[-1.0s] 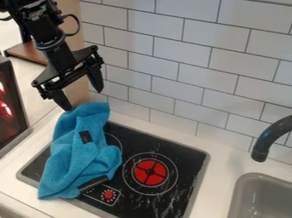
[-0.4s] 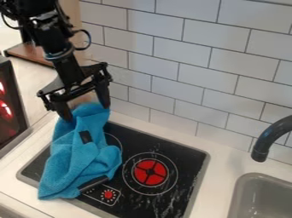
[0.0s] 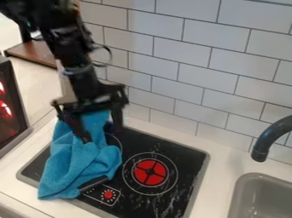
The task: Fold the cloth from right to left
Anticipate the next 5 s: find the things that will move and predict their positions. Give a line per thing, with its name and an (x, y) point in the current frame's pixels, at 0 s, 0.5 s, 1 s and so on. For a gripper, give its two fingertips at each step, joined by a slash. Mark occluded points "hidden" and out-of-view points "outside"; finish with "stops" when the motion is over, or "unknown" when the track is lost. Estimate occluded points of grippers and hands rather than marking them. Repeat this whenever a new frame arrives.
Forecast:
blue cloth: (78, 153) (78, 153) (78, 153) (78, 154) (83, 148) (83, 147) (84, 156) (97, 156) (105, 144) (102, 132) (99, 131)
black robot gripper: (85, 138)/(118, 131) (86, 162)/(124, 158) (89, 180)/(126, 183) (90, 187)/(126, 190) (100, 173)/(122, 174) (106, 173)/(117, 174) (106, 181)/(115, 182) (122, 173)/(130, 173) (126, 145)/(134, 145) (108, 118)/(116, 117) (98, 119)/(106, 118)

